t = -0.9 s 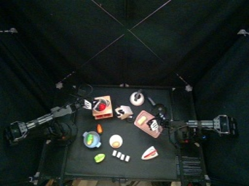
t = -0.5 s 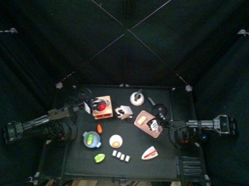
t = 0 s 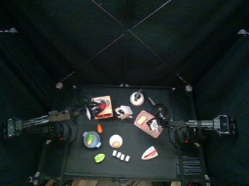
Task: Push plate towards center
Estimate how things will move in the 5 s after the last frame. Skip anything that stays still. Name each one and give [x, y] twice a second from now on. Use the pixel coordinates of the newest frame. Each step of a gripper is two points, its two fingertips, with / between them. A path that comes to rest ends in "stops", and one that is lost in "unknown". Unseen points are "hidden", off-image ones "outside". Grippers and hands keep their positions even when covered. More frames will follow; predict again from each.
pink rectangular plate: [149, 124] [149, 124] [149, 124] [149, 124] [149, 124] [149, 124] [149, 124] [149, 124] [145, 129] [142, 133] [139, 135]
pale yellow butter block: [142, 120] [142, 120] [142, 120] [142, 120] [142, 120] [142, 120] [142, 120] [142, 120] [139, 123] [137, 126] [133, 129]
robot's left gripper: [101, 104]/[104, 111] [106, 118]/[105, 127] [105, 127]/[103, 136] stops
robot's right gripper: [145, 124]/[149, 121] [148, 117]/[151, 116] [152, 115]/[153, 114] [156, 121]/[158, 120] [157, 122]/[161, 121] [157, 121]/[162, 119] [157, 122]/[162, 119] [156, 123]/[161, 120] [154, 128]/[157, 127] [151, 138]/[154, 135] [145, 140]/[148, 138]

